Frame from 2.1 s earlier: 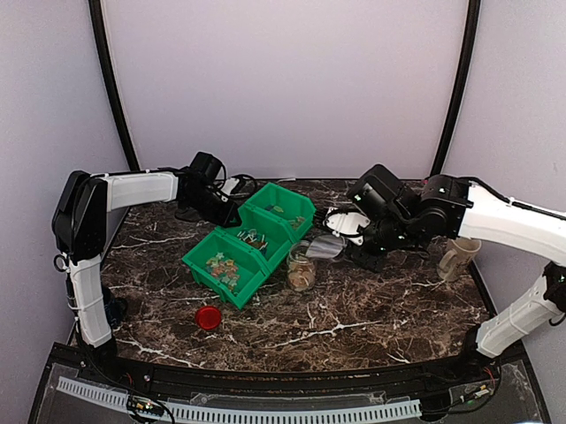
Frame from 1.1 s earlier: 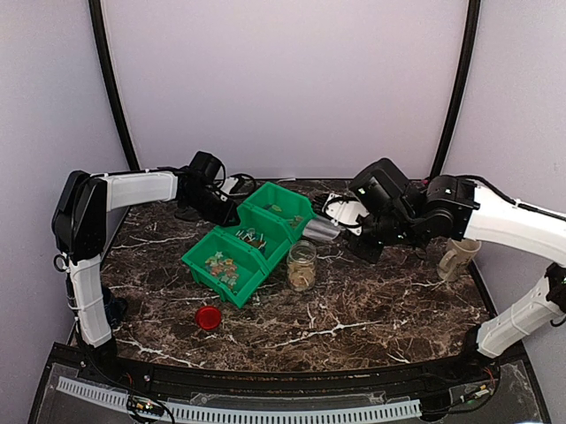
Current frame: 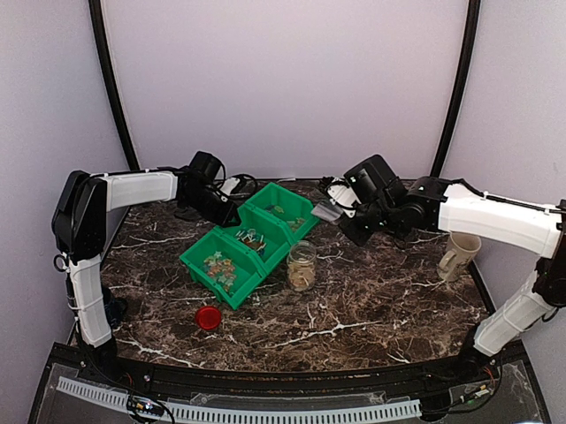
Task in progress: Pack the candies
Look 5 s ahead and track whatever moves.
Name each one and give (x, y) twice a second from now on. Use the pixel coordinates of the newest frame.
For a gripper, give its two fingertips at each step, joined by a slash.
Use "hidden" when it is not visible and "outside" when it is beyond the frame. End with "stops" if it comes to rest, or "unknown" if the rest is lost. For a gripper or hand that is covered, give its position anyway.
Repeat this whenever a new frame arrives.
green three-compartment candy bin: (250, 242) (244, 232) (234, 225) (220, 222) (212, 221) stops
metal scoop: (332, 215) (343, 217) (351, 221) (357, 223) (362, 226) (366, 224) (367, 222) (364, 218) stops
robot's left gripper: (236, 222)/(239, 223) (231, 212)/(233, 213) (219, 204)/(221, 205) (204, 207)/(206, 208) (197, 206)/(199, 207) (190, 201)/(199, 201) (188, 195)/(206, 193) (206, 192)/(227, 192) (186, 215)/(208, 217) (186, 221)/(207, 225) (186, 220)/(208, 223)
robot's right gripper: (345, 220)/(348, 217) (355, 224)/(358, 222) (363, 227)/(366, 225) (366, 232)/(369, 231) (370, 235)/(373, 234) (375, 231)/(378, 230) (372, 228)/(375, 227) (367, 220)/(370, 220) (364, 217)/(367, 217) (366, 231)/(370, 231) (365, 233)/(372, 232)

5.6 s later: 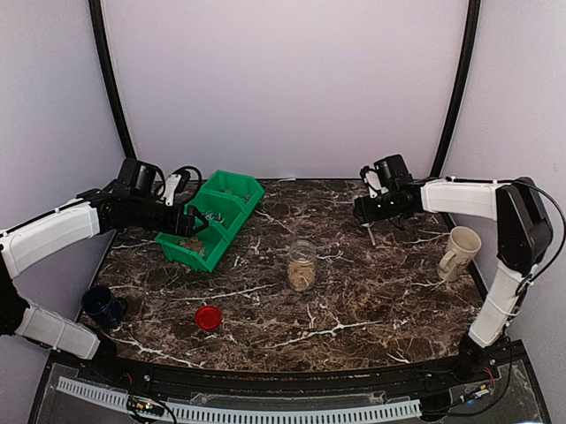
red jar lid: (208, 317) (208, 317) (208, 317) (208, 317) hidden hidden hidden (259, 314) (276, 314) (285, 324) (287, 325)
robot's left gripper: (187, 221)/(208, 225) (195, 235)/(218, 242) (214, 275)/(231, 286) (217, 307)/(228, 316) (213, 321)/(220, 326) (217, 327)/(218, 327) (237, 324)/(237, 325) (267, 324)/(268, 325) (279, 321)/(279, 322) (285, 329)/(285, 329) (287, 329)/(287, 330)
robot's right gripper: (355, 214)/(375, 210) (347, 220)/(377, 210) (353, 211)/(384, 199) (353, 215)/(384, 203) (353, 215)/(383, 203) (353, 216)/(383, 203) (349, 220)/(376, 203) (331, 265)/(343, 227) (319, 311)/(314, 266) (309, 326)/(301, 294) (302, 331)/(296, 313)

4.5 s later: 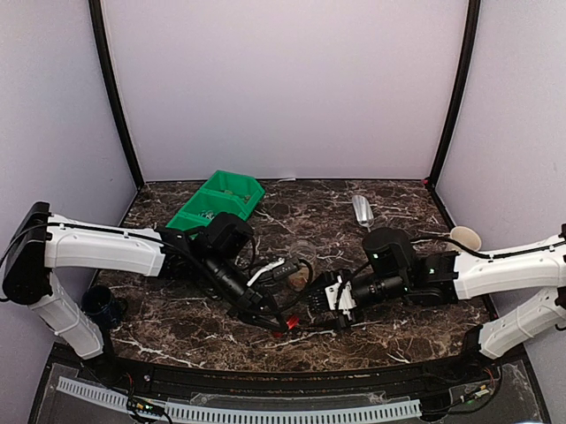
red jar lid: (286, 325) (287, 325) (287, 328) (287, 331) (288, 332) (293, 318) (311, 273) (335, 232) (352, 228) (344, 249) (344, 250)
robot's left gripper: (285, 329)/(285, 329) (287, 330)/(287, 330) (286, 331)/(286, 332) (287, 332)/(287, 332) (288, 331)/(287, 334) (278, 292)/(280, 301) (258, 255)/(268, 266) (251, 259)/(263, 269) (250, 264)/(263, 274) stops
robot's right gripper: (308, 327)/(300, 296) (302, 330)/(296, 313) (300, 331)/(295, 317) (299, 330)/(295, 320) (299, 330)/(296, 323) (301, 322)/(300, 315) (321, 270)/(322, 264) (351, 222)/(355, 219) (359, 230)/(363, 229) (351, 252)/(355, 252) (341, 249)/(351, 246)

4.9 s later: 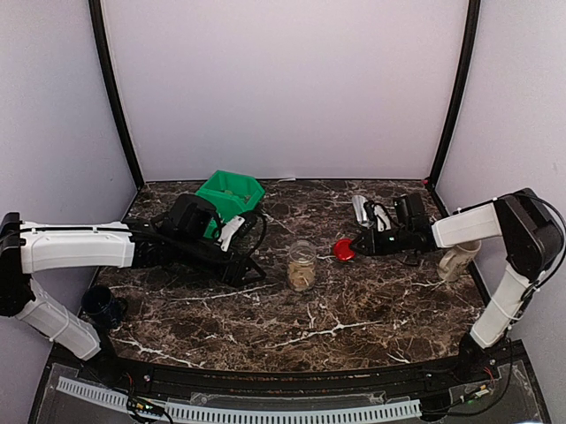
red jar lid: (344, 250) hidden hidden hidden (341, 244) (337, 252) (328, 268) (325, 281) (327, 288) (328, 295) (328, 293)
robot's left gripper: (250, 268)/(264, 276) (250, 270)/(264, 278) (249, 270)/(264, 278) (249, 270)/(264, 278) (250, 268)/(266, 278) (264, 253)/(275, 272) (284, 254)/(288, 283) (307, 274)/(303, 303) (315, 278)/(312, 296) (315, 288)/(314, 294) (315, 288)/(314, 295)
robot's right gripper: (349, 246)/(357, 247) (335, 259)/(346, 249) (336, 266)/(346, 256) (338, 267)/(343, 262) (338, 266)/(339, 265) (336, 250)/(336, 250) (331, 275)/(331, 275) (326, 286)/(326, 286) (325, 293)/(325, 292) (326, 297)/(326, 296) (328, 287)/(328, 276)

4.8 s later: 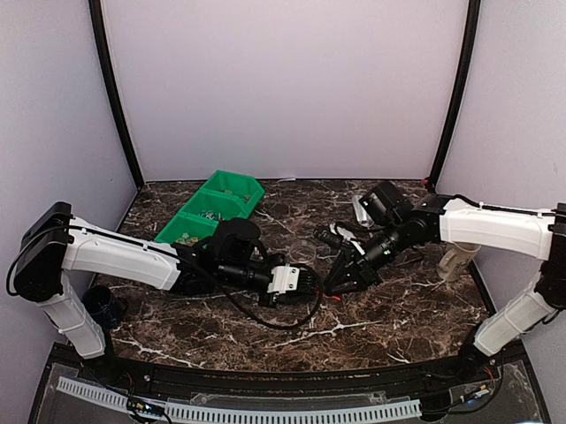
red jar lid: (328, 294) (327, 291) (326, 287) (326, 285) (326, 282) (328, 272) (342, 238) (343, 241) (337, 254) stops
robot's left gripper: (315, 288)/(314, 294) (314, 287)/(314, 293) (314, 283)/(314, 289) (314, 280)/(314, 286) (313, 279)/(314, 286) (307, 262)/(312, 288) (279, 236)/(293, 259) (272, 240)/(287, 261) stops
robot's right gripper: (327, 293)/(326, 286) (338, 285)/(338, 268) (335, 291)/(335, 272) (334, 290)/(335, 279) (334, 288)/(335, 282) (338, 275)/(339, 270) (348, 242)/(351, 241) (345, 247)/(348, 247) (339, 256)/(342, 256) (340, 259)/(347, 261) (347, 258)/(359, 258)

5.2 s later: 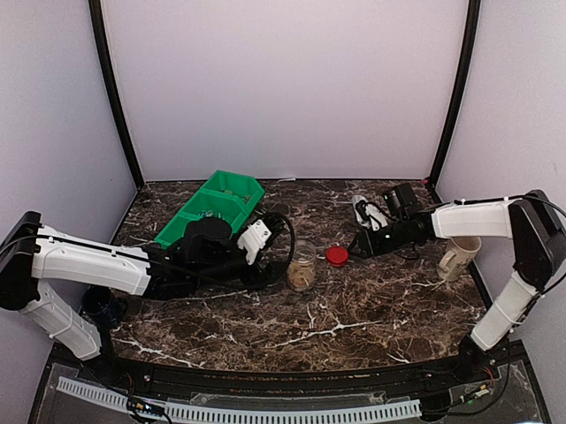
robot's left gripper: (271, 243)/(288, 264) (265, 238)/(285, 260) (258, 240)/(288, 265) (267, 256)/(291, 280) (279, 263)/(300, 286) (287, 263)/(307, 285) (293, 264)/(309, 284) stops
robot's right gripper: (349, 251)/(362, 249) (364, 223)/(394, 212) (370, 218)/(402, 211) (353, 234)/(384, 224) (350, 234)/(380, 224) (348, 236)/(378, 226) (337, 245)/(366, 233) (332, 249)/(361, 237) (326, 261)/(354, 248) (328, 262)/(350, 252) (329, 260)/(347, 252)

